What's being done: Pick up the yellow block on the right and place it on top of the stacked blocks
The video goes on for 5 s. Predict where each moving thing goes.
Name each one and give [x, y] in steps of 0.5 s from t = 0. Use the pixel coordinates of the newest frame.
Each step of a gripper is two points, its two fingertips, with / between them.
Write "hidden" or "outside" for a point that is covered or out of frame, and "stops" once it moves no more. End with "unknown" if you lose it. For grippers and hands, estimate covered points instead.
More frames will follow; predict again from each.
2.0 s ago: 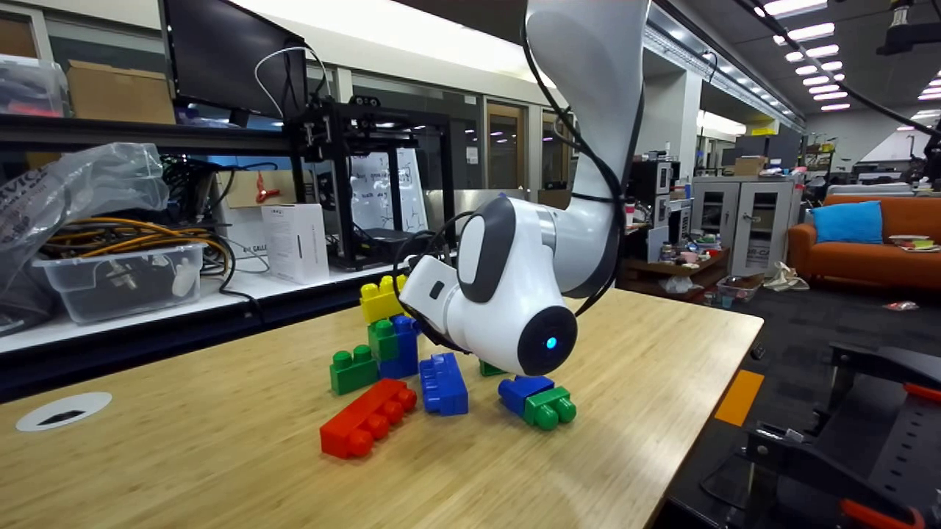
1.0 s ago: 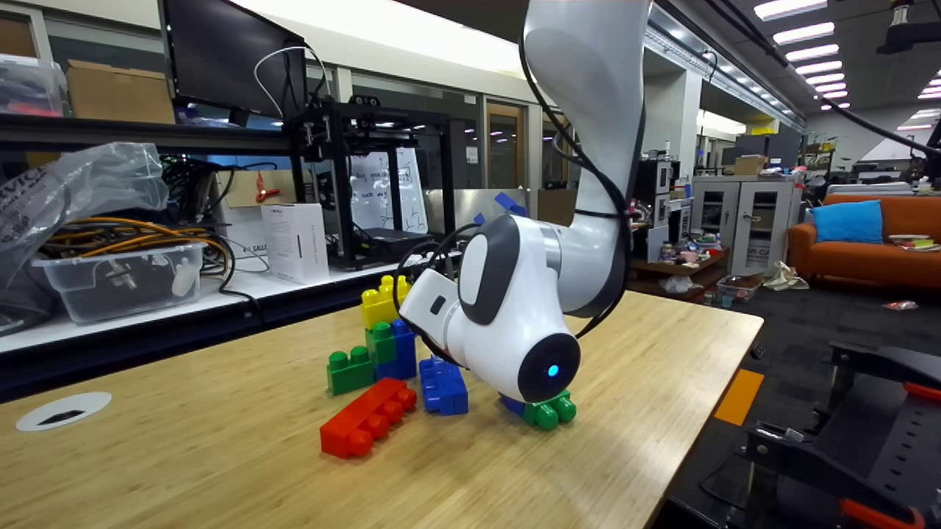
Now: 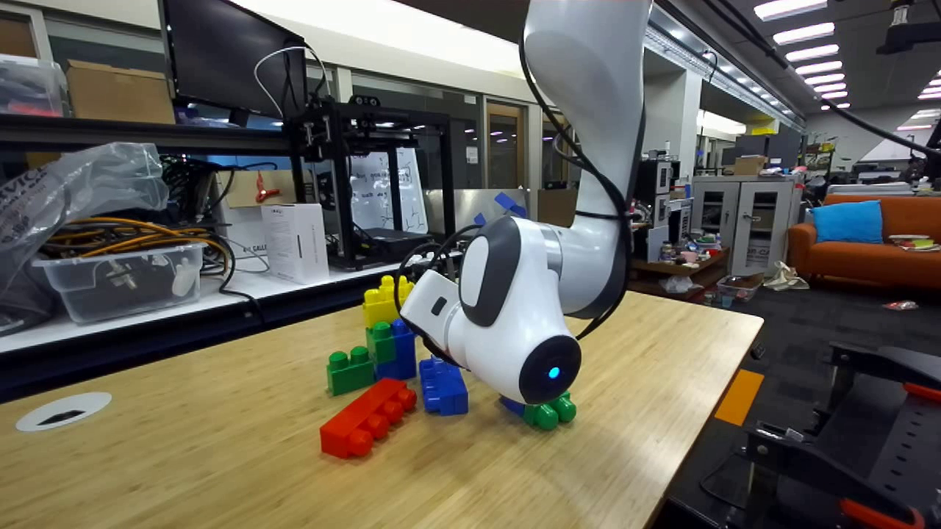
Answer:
gripper: [410, 283]/[417, 321] [409, 284]/[419, 333] [398, 289]/[412, 339] [398, 276]/[413, 326] [375, 255]/[395, 311] [355, 200]/[379, 258] [438, 202]/[456, 241] [470, 268]/[481, 305] [426, 216]/[423, 245] [415, 200]/[407, 225] [411, 206]/[402, 231]

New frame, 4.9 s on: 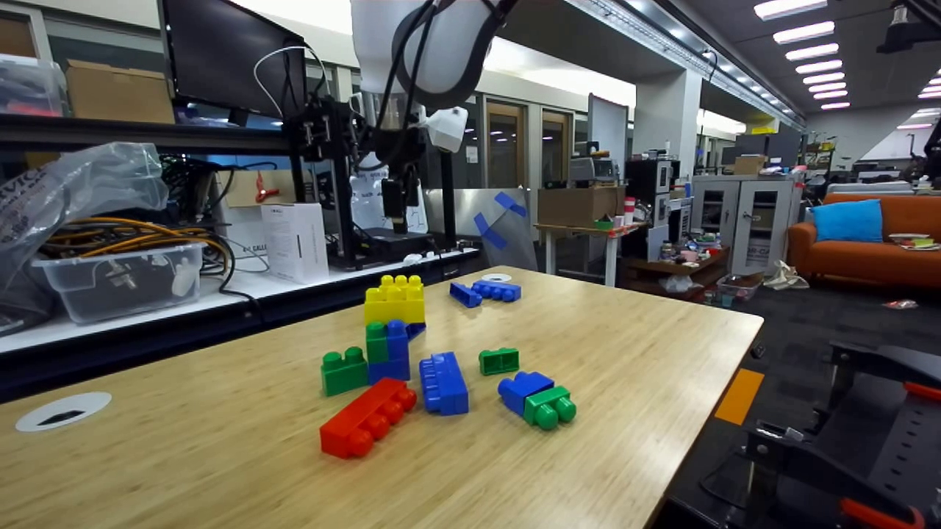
gripper: [411, 206]/[402, 231] [411, 206]/[402, 231] [407, 203]/[390, 223] [391, 200]/[367, 211] [380, 220]/[367, 224] [378, 242]/[378, 242] [382, 253]/[381, 253] [384, 265]/[384, 265] [386, 273]/[386, 273] [384, 277]/[384, 277] [378, 286]/[378, 286]

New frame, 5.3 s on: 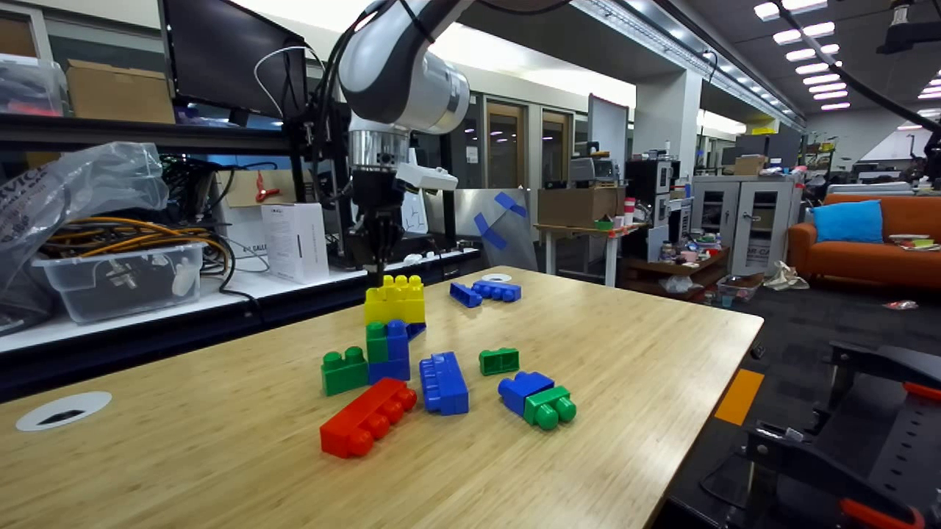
gripper: [376, 285]/[376, 285] [379, 278]/[379, 278] [379, 288]/[379, 288] [371, 290]/[370, 290] [367, 291]/[366, 291] [376, 293]/[376, 293] [376, 293]/[376, 293] [370, 271]/[370, 271] [382, 178]/[382, 178] [418, 164]/[409, 166] [463, 212]/[432, 219]

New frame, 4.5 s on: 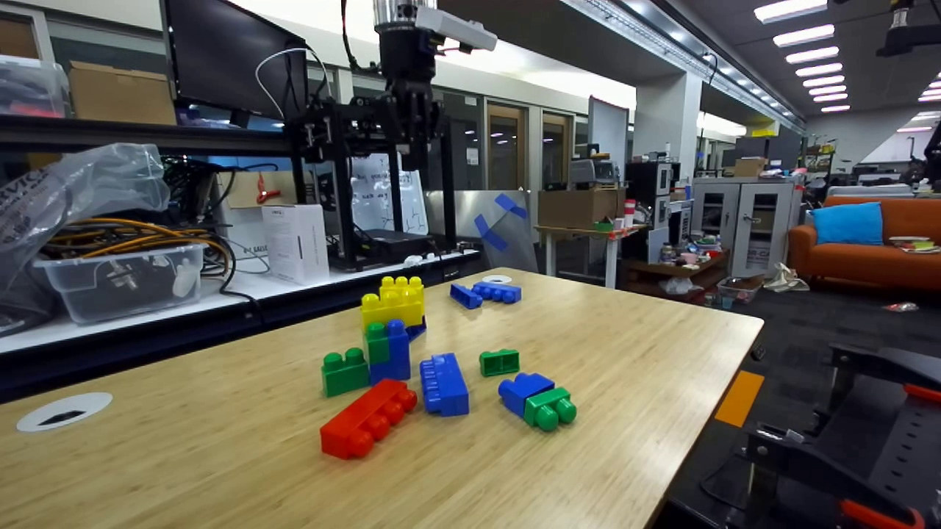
gripper: [420, 167]/[409, 168] [465, 214]/[433, 221] [483, 238]/[444, 248] [489, 244]/[451, 254] stops

